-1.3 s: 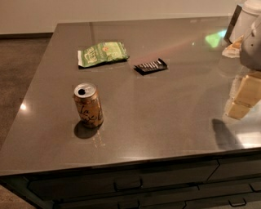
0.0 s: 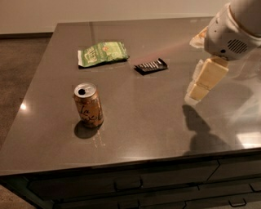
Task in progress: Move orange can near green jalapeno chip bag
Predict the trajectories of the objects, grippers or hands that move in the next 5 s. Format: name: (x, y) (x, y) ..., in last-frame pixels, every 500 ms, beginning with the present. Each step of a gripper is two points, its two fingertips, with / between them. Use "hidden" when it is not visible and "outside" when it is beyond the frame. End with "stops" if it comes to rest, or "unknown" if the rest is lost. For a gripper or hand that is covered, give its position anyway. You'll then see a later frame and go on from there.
orange soda can: (89, 106) (89, 106) (89, 106) (89, 106) (89, 106) (89, 104) (91, 98) (93, 92) (93, 74) (91, 54) (86, 44)
robot gripper: (189, 102)/(191, 44) (161, 102)/(163, 46) (133, 103)/(135, 48) (116, 112)/(117, 56) (99, 122)/(99, 65) (87, 124)/(87, 71) (86, 112)/(87, 72) (84, 100)/(86, 74) (83, 80)/(85, 59) (81, 57)/(83, 40) (75, 45)/(78, 29)

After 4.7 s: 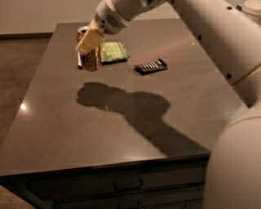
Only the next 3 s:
orange soda can: (89, 49) (86, 46) (85, 49) (88, 52) (91, 54) (95, 55) (98, 56)
robot gripper: (79, 51)/(81, 35) (75, 46)/(78, 31) (75, 49)/(77, 34) (77, 53)/(80, 38) (80, 55)/(83, 41) (84, 56)/(87, 42) (88, 57)/(91, 43)

